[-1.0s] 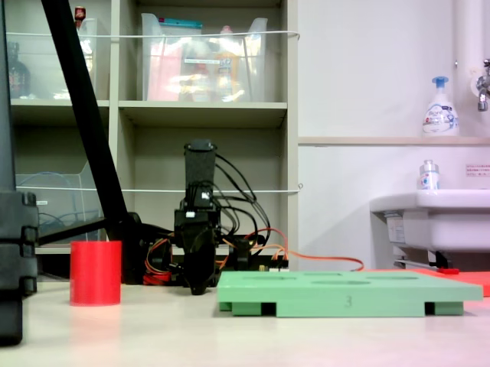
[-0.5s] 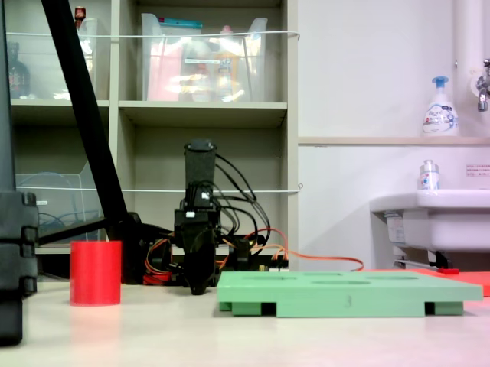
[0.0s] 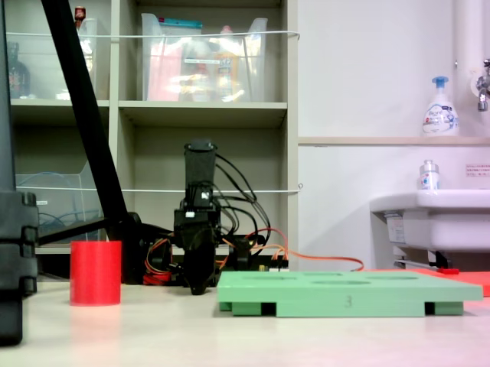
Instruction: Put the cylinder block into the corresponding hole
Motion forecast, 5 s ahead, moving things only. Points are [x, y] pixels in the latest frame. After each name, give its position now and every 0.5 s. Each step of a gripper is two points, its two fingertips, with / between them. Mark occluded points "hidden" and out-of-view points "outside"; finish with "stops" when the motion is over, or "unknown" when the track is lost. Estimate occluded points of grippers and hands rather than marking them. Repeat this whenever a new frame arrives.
red cylinder block: [96, 273] [96, 273] [96, 273] [95, 273] [95, 273] [96, 272] [146, 219] [276, 149] [382, 188] [371, 226] [384, 245]
gripper: [202, 327]/[205, 303] [174, 286]/[203, 248] [140, 299]/[182, 238] [108, 318]/[151, 254] [90, 327]/[128, 272] [93, 320]/[123, 276] [127, 261]/[164, 216] [299, 197]/[331, 153] [376, 234]/[401, 194] [357, 270]/[388, 230] [366, 292]/[399, 252]

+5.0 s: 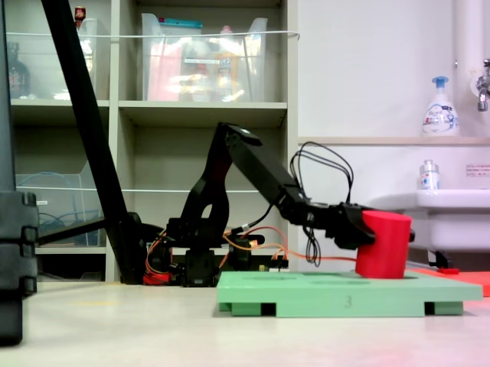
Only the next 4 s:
red cylinder block: [384, 245] [394, 255] [390, 271] stops
gripper: [366, 292]/[399, 252] [377, 303]/[410, 263] [342, 319]/[387, 274] [322, 218]/[348, 178] [225, 205]/[228, 159] [198, 318]/[193, 292] [201, 326]/[198, 303] stops

